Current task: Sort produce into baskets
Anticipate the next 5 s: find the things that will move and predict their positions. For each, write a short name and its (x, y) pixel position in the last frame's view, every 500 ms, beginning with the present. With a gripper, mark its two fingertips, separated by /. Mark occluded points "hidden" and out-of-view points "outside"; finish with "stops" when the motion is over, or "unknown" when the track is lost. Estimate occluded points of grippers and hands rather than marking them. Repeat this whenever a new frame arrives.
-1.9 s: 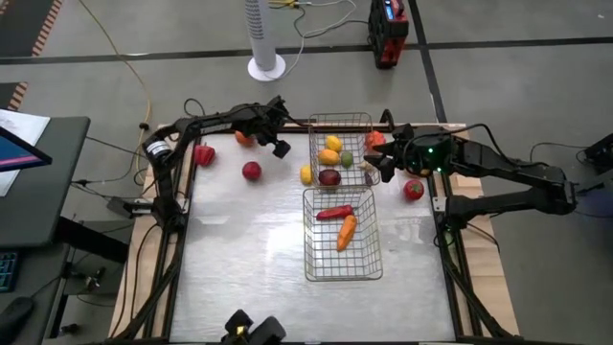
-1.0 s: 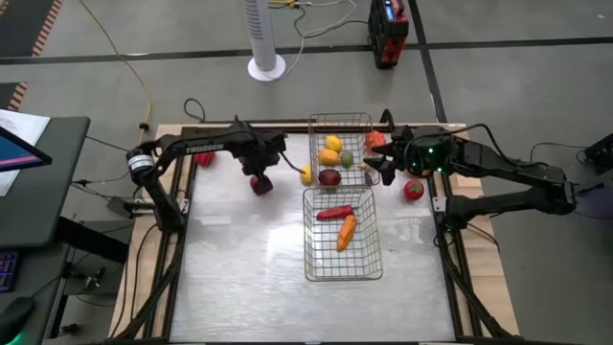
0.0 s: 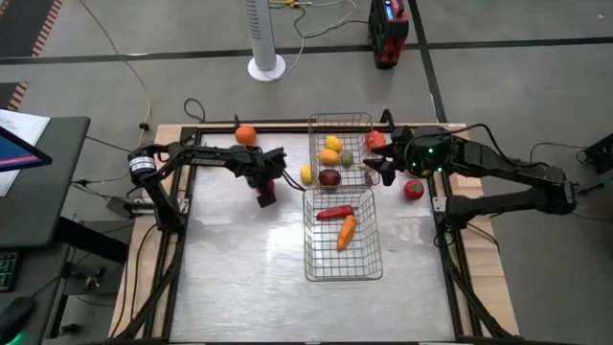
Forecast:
red apple: (264, 187) (286, 172) (308, 156) (321, 156) (333, 159) (344, 163) stops
robot's left gripper: (260, 179)/(268, 197) (266, 179)/(273, 193) (300, 152)/(310, 165) (320, 148)/(333, 160) (289, 153)/(302, 170) (292, 162)/(299, 182) (302, 167)/(307, 186) (306, 165)/(312, 183) (306, 171)/(310, 182) (295, 163)/(300, 172) (305, 140)/(312, 147)

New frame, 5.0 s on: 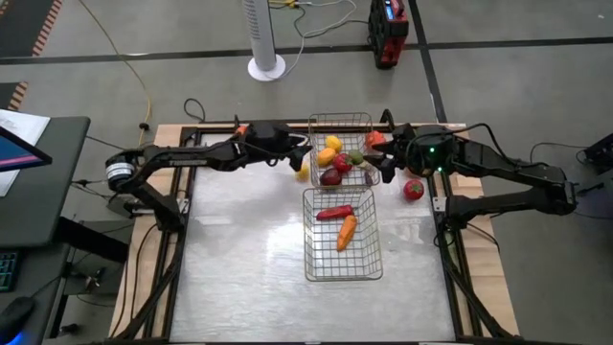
yellow lemon: (302, 171) (303, 155) (304, 142) (305, 138) (305, 138) (305, 138) (304, 139) (299, 136) (304, 136) (329, 153) (326, 165)
robot's left gripper: (305, 140)/(312, 147) (286, 140)/(296, 146) (274, 134)/(282, 141) (286, 131)/(291, 139) (301, 128)/(304, 143) (304, 133)/(308, 145) (305, 139)/(307, 145) (295, 135)/(297, 141) (298, 129)/(303, 134) (320, 140)/(330, 144) (320, 130)/(330, 139)
robot's right gripper: (364, 157)/(372, 147) (364, 159)/(372, 149) (363, 156)/(372, 147) (355, 154)/(365, 147) (355, 150)/(366, 144) (355, 150)/(366, 144) (355, 150)/(366, 144) (355, 151)/(365, 145) (355, 156)/(364, 147) (359, 157)/(368, 148) (385, 159)/(397, 151)

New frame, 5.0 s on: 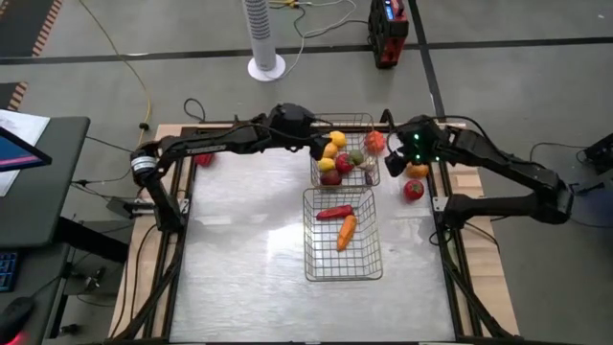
red pomegranate: (413, 190) (413, 190) (413, 190) (413, 190) (406, 188) (388, 156) (375, 152) (363, 165) (354, 176) stops
robot's left gripper: (320, 130)/(330, 139) (302, 137)/(308, 145) (278, 135)/(285, 142) (274, 126)/(282, 133) (275, 126)/(283, 132) (275, 121)/(283, 128) stops
robot's right gripper: (385, 159)/(397, 151) (392, 180)/(405, 173) (407, 189)/(421, 181) (408, 194)/(427, 186) (398, 192)/(417, 187) (390, 169)/(407, 166) (357, 141)/(372, 135) (383, 150)/(401, 144) (403, 168)/(418, 156) (406, 170)/(419, 157) (409, 175)/(421, 162)

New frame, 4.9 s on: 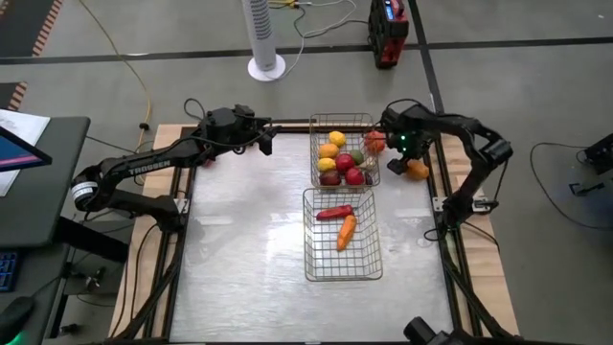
brown potato: (417, 169) (419, 169) (398, 147) (370, 174) (347, 210) (337, 235) stops
robot's right gripper: (407, 174)/(420, 162) (410, 172)/(420, 162) (388, 144)/(401, 140) (362, 169)/(366, 162) (347, 206)/(353, 193) (373, 166)/(386, 154) (382, 157)/(396, 145) (392, 132)/(410, 130) (393, 135)/(411, 131) (395, 131)/(410, 129) (390, 130)/(403, 126)

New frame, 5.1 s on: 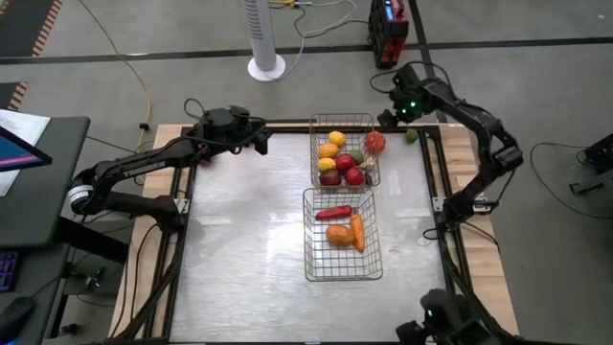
round orange: hidden (245, 136) (245, 136) (247, 139) (248, 141) (274, 133) (299, 131) (311, 140) (324, 148) stops
robot's left gripper: (266, 123)/(275, 128) (240, 133)/(251, 136) (243, 128)/(259, 133) (243, 129)/(259, 140) (240, 136)/(254, 147) (272, 129)/(282, 136) (308, 137)/(317, 149) (322, 142)/(332, 152) (325, 146)/(335, 157) (323, 146)/(337, 159) (281, 134)/(296, 152)
robot's right gripper: (387, 125)/(401, 120) (358, 114)/(370, 108) (347, 130)/(358, 122) (347, 129)/(359, 122) (347, 126)/(359, 119) (346, 126)/(357, 119) (345, 126)/(356, 121) (358, 125)/(369, 120) (373, 127)/(385, 120) stops

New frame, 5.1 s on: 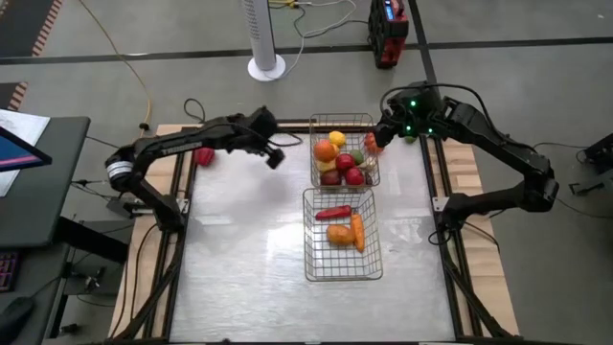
red bell pepper: (204, 155) (204, 155) (204, 155) (204, 155) (204, 155) (205, 156) (208, 159) (212, 161) (265, 169) (318, 178) (331, 182)
robot's left gripper: (265, 137)/(281, 154) (215, 148)/(236, 156) (200, 147)/(223, 151) (215, 144)/(237, 152) (208, 143)/(223, 160) (201, 142)/(214, 159) (200, 151)/(210, 167) (210, 155)/(218, 165) (268, 145)/(277, 153) (319, 169)/(324, 180) (325, 179)/(330, 192)

